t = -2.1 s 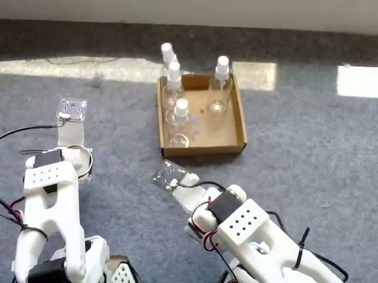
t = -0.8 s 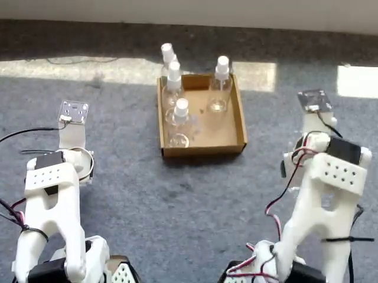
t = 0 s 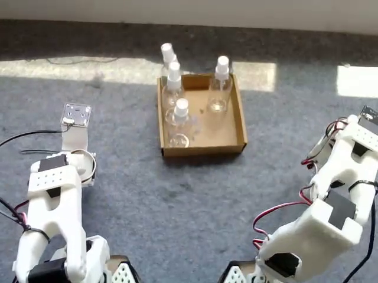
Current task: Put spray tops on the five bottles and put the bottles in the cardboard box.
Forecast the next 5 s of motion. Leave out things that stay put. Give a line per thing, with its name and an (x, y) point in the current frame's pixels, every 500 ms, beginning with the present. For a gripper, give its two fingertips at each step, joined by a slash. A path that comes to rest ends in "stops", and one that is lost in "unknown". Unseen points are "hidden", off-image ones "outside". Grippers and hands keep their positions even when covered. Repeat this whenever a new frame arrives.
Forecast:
right gripper: (315, 171)/(334, 182) (322, 164)/(342, 175) (340, 163)/(348, 144) (326, 165)/(339, 155) (311, 167)/(330, 166) (302, 166)/(325, 172) (309, 154)/(333, 161) (310, 152)/(334, 160) (308, 155)/(332, 161) (304, 163)/(329, 166) (308, 158)/(332, 164)

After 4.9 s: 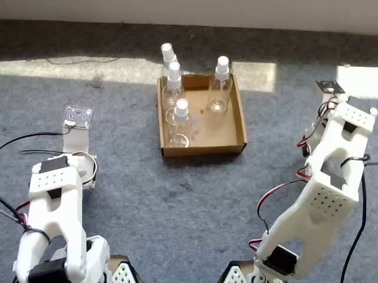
clear plastic bottle: hidden hidden hidden hidden hidden hidden (328, 116) (294, 122) (244, 143) (232, 156) (232, 159)
white spray top: hidden hidden hidden hidden hidden hidden hidden (147, 92) (183, 68) (220, 71) (243, 75)
left gripper: (73, 183)/(86, 183) (73, 183)/(86, 183) (73, 183)/(86, 183) (73, 183)/(86, 183) (73, 183)/(86, 183) (77, 172)/(90, 172) (97, 117)/(114, 119) (142, 66)/(163, 72) (184, 37)/(208, 46) (224, 39)/(249, 52) (247, 46)/(269, 59)
right gripper: (308, 158)/(332, 163) (308, 158)/(335, 166) (307, 159)/(337, 168) (307, 165)/(337, 167) (306, 165)/(334, 166) (306, 151)/(329, 157) (313, 116)/(338, 122) (279, 111)/(307, 112) (228, 137)/(257, 131) (216, 148)/(246, 139) (215, 150)/(246, 140)

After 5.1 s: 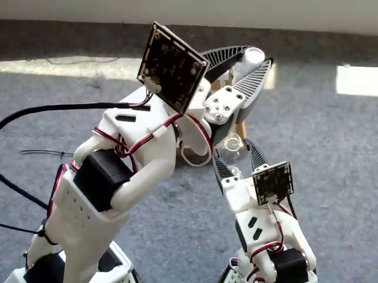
clear plastic bottle: (232, 159) (232, 159) (232, 159) (231, 159) (230, 159) (231, 158) (243, 117) (229, 101) (229, 97) (227, 100) (224, 109)
white spray top: (246, 75) (241, 103) (236, 130) (233, 136) (233, 136) (233, 134) (246, 91) (231, 78) (234, 73) (232, 75) (227, 86)
left gripper: (250, 47)/(272, 60) (247, 59)/(268, 72) (243, 72)/(265, 84) (226, 92)/(243, 103) (222, 106)/(236, 115) (162, 57)/(184, 67) (86, 113)/(105, 115) (93, 124)/(110, 125) stops
right gripper: (215, 150)/(246, 140) (215, 150)/(246, 140) (215, 150)/(246, 140) (215, 150)/(246, 141) (214, 150)/(245, 141) (214, 149)/(246, 139) (225, 104)/(257, 97) (216, 93)/(244, 87) (214, 86)/(244, 81) (212, 88)/(241, 83) (210, 99)/(237, 96)

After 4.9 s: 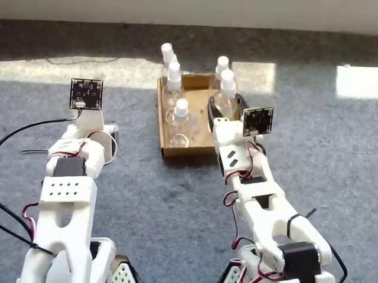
clear plastic bottle: (225, 107) (221, 116) (221, 116) (222, 118) (223, 119) (223, 118) (221, 121) stops
white spray top: (228, 84) (223, 95) (223, 95) (225, 97) (227, 99) (227, 97) (224, 100) stops
right gripper: (211, 97)/(238, 94) (209, 108)/(235, 104) (209, 108)/(235, 104) (210, 108)/(240, 104) (211, 108)/(244, 104) (212, 107)/(248, 102) (213, 102)/(252, 98) (213, 97)/(256, 93) (213, 91)/(259, 88) (213, 85)/(262, 82) (213, 75)/(266, 73)

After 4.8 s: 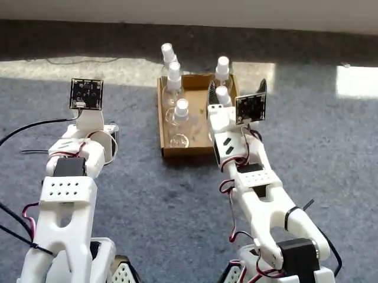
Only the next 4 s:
left gripper: (94, 127)/(112, 127) (94, 124)/(112, 124) (94, 124)/(112, 124) (81, 119)/(99, 117) (73, 131)/(90, 127) (89, 156)/(105, 155) (94, 199)/(109, 199) stops
right gripper: (213, 81)/(264, 79) (214, 67)/(269, 64) (224, 55)/(289, 54) (232, 104)/(240, 102) (245, 136)/(251, 136) (259, 146)/(264, 147) (263, 175)/(268, 176) (262, 202)/(266, 204) (262, 206)/(266, 208)

